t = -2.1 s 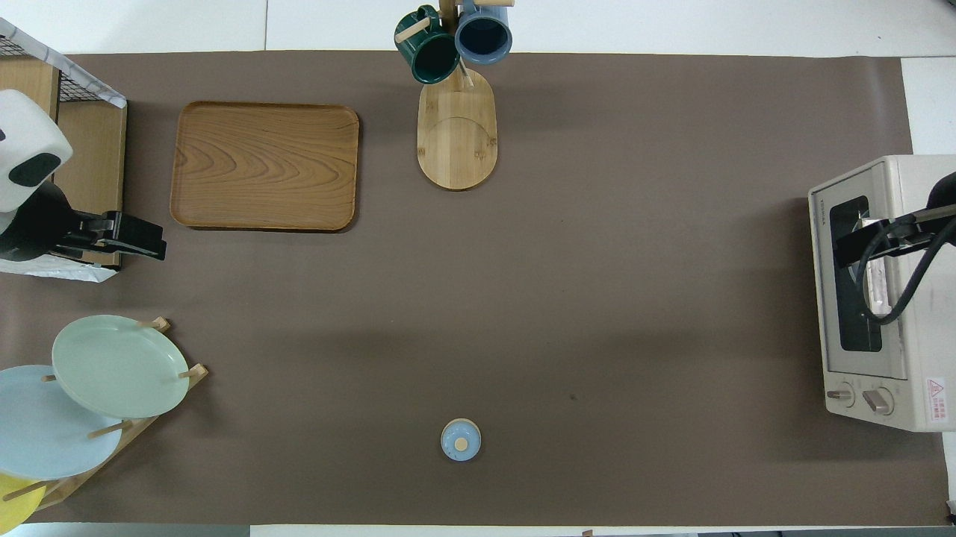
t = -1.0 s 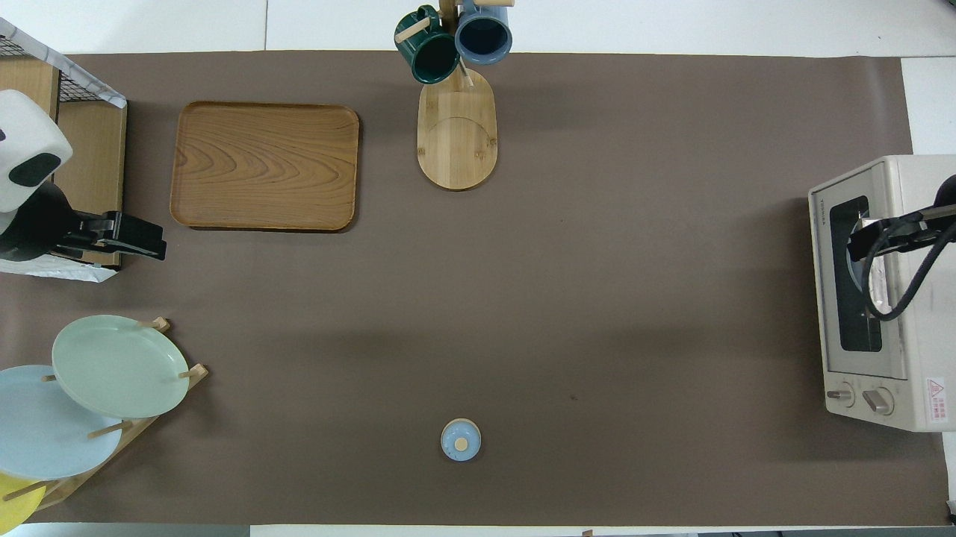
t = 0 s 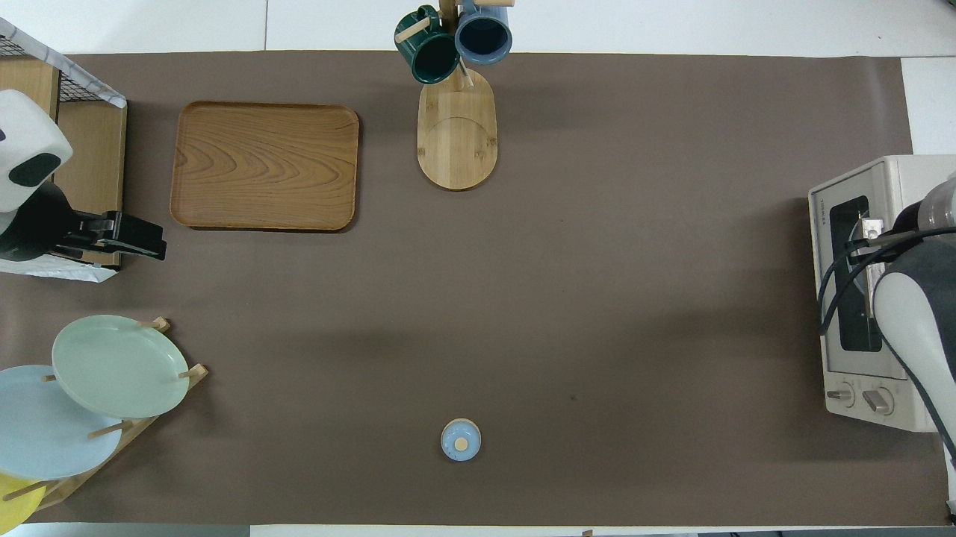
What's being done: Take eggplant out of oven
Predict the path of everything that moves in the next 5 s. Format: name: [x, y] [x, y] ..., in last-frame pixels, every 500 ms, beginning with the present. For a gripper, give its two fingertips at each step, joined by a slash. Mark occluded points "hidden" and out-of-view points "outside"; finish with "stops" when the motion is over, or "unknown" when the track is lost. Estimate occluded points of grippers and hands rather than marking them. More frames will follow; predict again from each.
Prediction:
toaster oven door: [857, 272] [857, 272] [852, 272] [828, 273] [793, 275] [777, 279] stops
robot's right gripper: [870, 254]/[870, 254] [865, 261]/[864, 261] [855, 261]/[854, 262] [783, 265]/[783, 265] [728, 267]/[727, 267] [706, 272]/[705, 272] [707, 257]/[702, 258] [773, 255]/[744, 259] [796, 261]/[769, 267] [798, 268]/[789, 271] [746, 261]/[745, 261]

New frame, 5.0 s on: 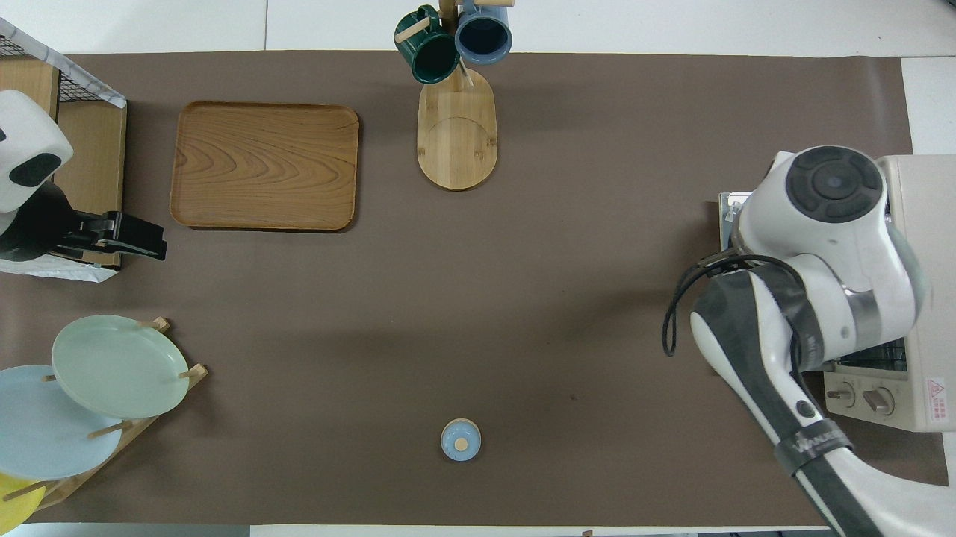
light blue plate: hidden [658, 269] [533, 291] [476, 301] stops
dark purple eggplant: hidden hidden [541, 292] hidden hidden [457, 303] stops
robot's left gripper: [156, 248]/[77, 247] [155, 248]/[76, 247] [149, 247]/[71, 247] [136, 241]/[57, 243] [137, 226]/[59, 228] [266, 235]/[194, 235] [447, 256]/[390, 257] [474, 267]/[422, 268] [476, 277]/[424, 278] [477, 277]/[425, 279] [482, 282]/[431, 283]
robot's right gripper: [742, 260]/[741, 261] [580, 288]/[579, 288] [447, 317]/[445, 317] [430, 305]/[415, 306] [494, 276]/[467, 280] [642, 262]/[631, 265] [705, 271]/[695, 274] [719, 273]/[708, 276] [719, 276]/[709, 279] [726, 273]/[716, 278] [804, 262]/[792, 268]

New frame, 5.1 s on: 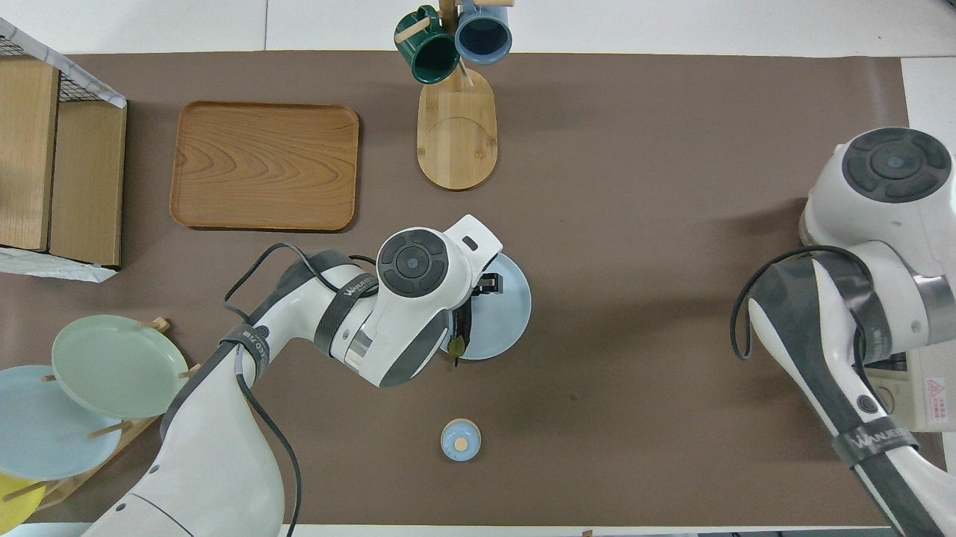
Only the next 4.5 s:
dark purple eggplant: [457, 303] [457, 303] [442, 292] [402, 266] [277, 194] [268, 173] [262, 169] stops
robot's left gripper: [482, 283]/[431, 284] [480, 292]/[437, 293] [464, 290]/[445, 291] [418, 243]/[397, 246] [294, 186]/[273, 190] [279, 162]/[260, 164] [275, 156]/[248, 158] [256, 130]/[199, 138] [161, 188]/[82, 200] [175, 255]/[93, 263]
robot's right gripper: [821, 261]/[809, 267] [875, 267]/[861, 273] [923, 271]/[877, 288] [924, 267]/[845, 288] [920, 274]/[840, 289] [923, 261]/[842, 276] [931, 262]/[850, 276] stops

